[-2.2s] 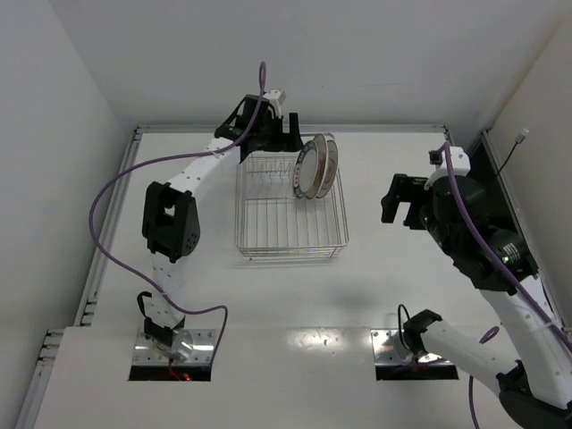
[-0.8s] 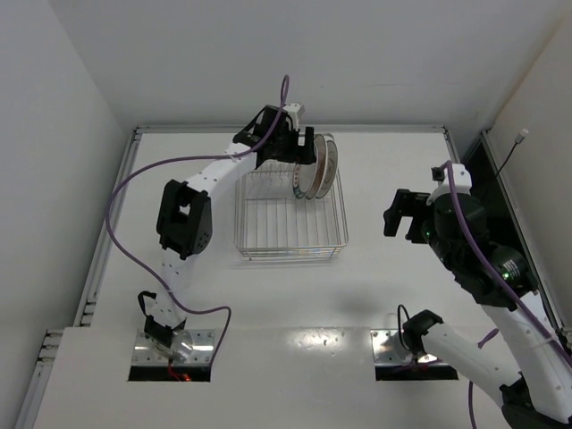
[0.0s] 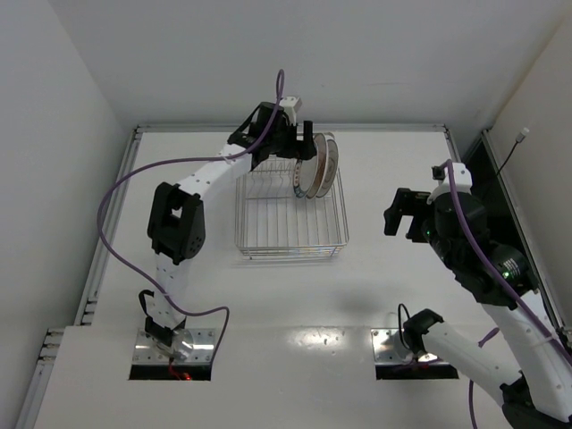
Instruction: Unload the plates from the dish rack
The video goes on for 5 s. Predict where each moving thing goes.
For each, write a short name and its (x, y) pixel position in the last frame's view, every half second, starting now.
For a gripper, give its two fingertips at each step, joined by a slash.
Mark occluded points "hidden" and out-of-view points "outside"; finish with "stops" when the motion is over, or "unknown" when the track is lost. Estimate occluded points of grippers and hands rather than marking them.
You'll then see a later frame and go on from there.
green-rimmed plate: (306, 169) (306, 169) (306, 168) (307, 162) (277, 128) (218, 144) (189, 185) (190, 198) (189, 203) stops
robot's left gripper: (294, 150)/(316, 153) (299, 154)/(321, 158) (305, 167)/(323, 171) (312, 165)/(312, 165) (295, 117)/(295, 117) (218, 139)/(218, 139) (203, 196)/(203, 196) (203, 193)/(224, 192) (189, 186)/(214, 178) (174, 223)/(201, 215) (172, 221)/(200, 212)
robot's right gripper: (386, 213)/(423, 216) (385, 214)/(422, 216) (385, 214)/(422, 216) (385, 214)/(422, 216) (385, 215)/(422, 217) (375, 218)/(411, 219) (375, 219)/(411, 220) (357, 198)/(393, 199) (340, 157)/(359, 158) (317, 141)/(330, 141) (313, 146)/(327, 146)

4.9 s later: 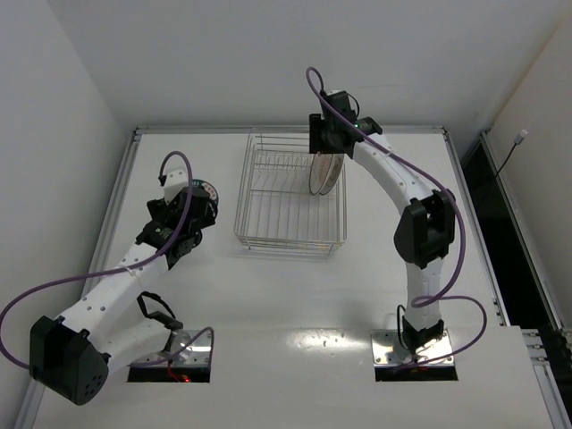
orange sunburst plate: (321, 163) (320, 163) (319, 163) (319, 152) (345, 142) (404, 178) (390, 198) (390, 207) stops
white plate with thin dark rim: (332, 166) (332, 166) (332, 166) (328, 167) (321, 169) (321, 169) (321, 169) (321, 169) (321, 169) (321, 169) (321, 162)
robot's left gripper: (173, 221)/(200, 212) (174, 221)/(202, 213) (176, 222)/(204, 215) (178, 222)/(206, 216) (180, 224)/(207, 218) (185, 225)/(213, 220) (190, 227)/(217, 224) stops
robot's right gripper: (314, 147)/(326, 147) (320, 136)/(335, 136) (319, 152)/(332, 151) (332, 153)/(333, 153) (366, 101)/(366, 101) (410, 203)/(410, 203) (409, 205)/(409, 205) (414, 204)/(424, 214) (368, 148)/(385, 155) (321, 164)/(336, 166) (327, 164)/(328, 164)

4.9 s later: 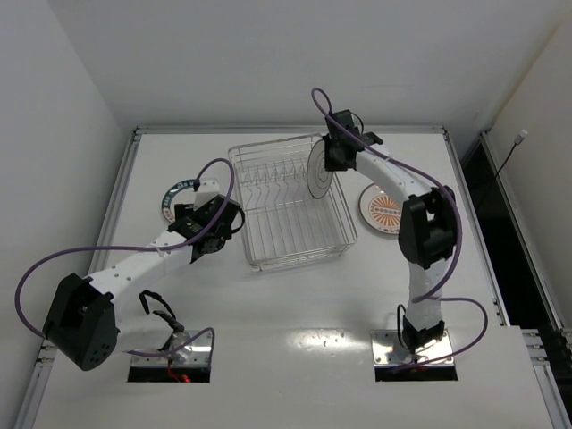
white plate with thin dark rim: (320, 169) (324, 131) (338, 228) (328, 291) (310, 289) (296, 284) (296, 278) (305, 276) stops
wire dish rack: (291, 201) (286, 202) (287, 200) (298, 198) (301, 197) (295, 189) (290, 181) stops
robot's left gripper: (188, 230)/(216, 227) (190, 230)/(218, 227) (216, 231)/(241, 232) (230, 221)/(247, 221) (222, 195)/(239, 194) (212, 190)/(230, 188) (210, 193)/(230, 190) (217, 191)/(239, 187) (230, 199)/(251, 195) (246, 197)/(246, 197) (247, 186)/(250, 185)
robot's right gripper: (329, 166)/(329, 166) (337, 132)/(338, 132) (356, 233)/(356, 233) (343, 291)/(344, 291) (321, 284)/(321, 285) (303, 278)/(303, 278) (315, 287)/(315, 287) (320, 270)/(332, 275) (328, 268)/(343, 274) (338, 254)/(355, 259) (346, 233)/(374, 237)

